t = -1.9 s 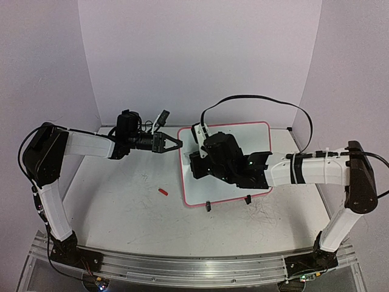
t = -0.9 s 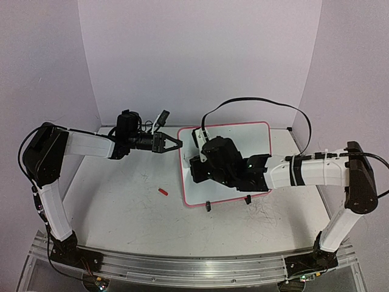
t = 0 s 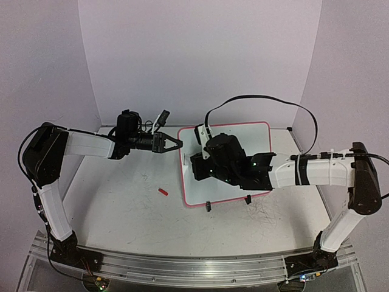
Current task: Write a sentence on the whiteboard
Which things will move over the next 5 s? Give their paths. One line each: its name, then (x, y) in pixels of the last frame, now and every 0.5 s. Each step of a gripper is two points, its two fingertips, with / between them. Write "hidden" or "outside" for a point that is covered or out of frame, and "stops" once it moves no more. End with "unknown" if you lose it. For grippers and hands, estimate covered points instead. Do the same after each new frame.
white marker with red tip: (193, 161) (192, 158) (192, 158) (193, 161) (195, 165) (196, 166) (196, 165) (197, 159) (197, 158) (197, 163) (198, 167)
robot's right gripper: (192, 159)/(194, 158) (192, 155)/(193, 154) (192, 156)/(193, 156) (193, 157)/(194, 157) (196, 163)/(197, 162) (197, 165)/(199, 165) (197, 163)/(199, 162) (198, 156)/(199, 155) (198, 154)/(200, 154) (199, 159)/(200, 159) (198, 167)/(200, 166)

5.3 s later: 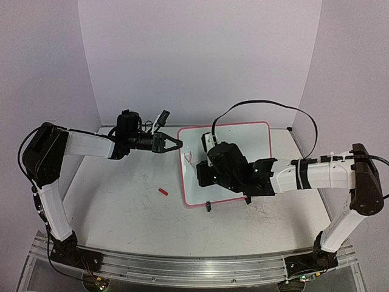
white marker with red tip: (198, 169) (200, 165) (201, 164) (202, 167) (202, 168) (201, 165) (201, 163) (204, 162) stops
robot's right gripper: (199, 166)/(200, 166) (200, 163)/(202, 163) (201, 162)/(203, 162) (202, 166)/(203, 166) (204, 164)/(205, 163) (203, 159)/(205, 159) (201, 162)/(203, 162) (207, 159)/(208, 158) stops

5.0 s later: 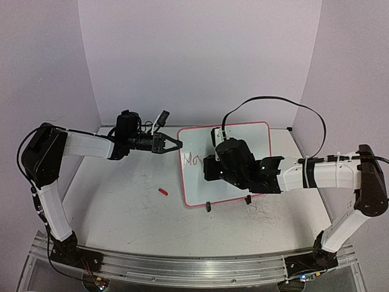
white marker with red tip: (205, 162) (206, 168) (206, 165) (207, 163) (208, 165) (210, 163) (210, 160) (209, 161) (209, 165) (211, 166) (217, 162)
robot's right gripper: (206, 160)/(207, 160) (207, 166)/(208, 166) (206, 163)/(208, 163) (207, 160)/(209, 160) (210, 164)/(211, 163) (211, 162)/(213, 162) (211, 157)/(213, 157) (210, 159)/(211, 159) (209, 163)/(211, 163) (211, 166)/(212, 166) (224, 152)/(226, 152)

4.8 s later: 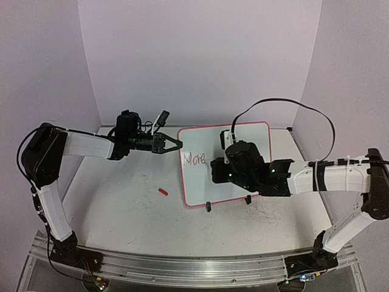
white marker with red tip: (212, 166) (224, 156) (225, 148) (223, 149) (223, 153) (223, 157) (222, 158) (222, 160) (224, 160) (223, 161) (220, 162)
robot's left gripper: (182, 145)/(182, 145) (178, 144)/(180, 143) (172, 143)/(177, 140) (177, 146)/(181, 144) (183, 141)/(184, 141) stops
robot's right gripper: (213, 163)/(214, 163) (235, 148)/(237, 148) (220, 144)/(221, 143) (223, 155)/(224, 155) (222, 155)/(223, 154) (221, 157)/(222, 157) (221, 158)/(222, 158) (220, 159)/(222, 159) (223, 160)/(224, 159) (221, 161)/(223, 161) (219, 158)/(221, 158)

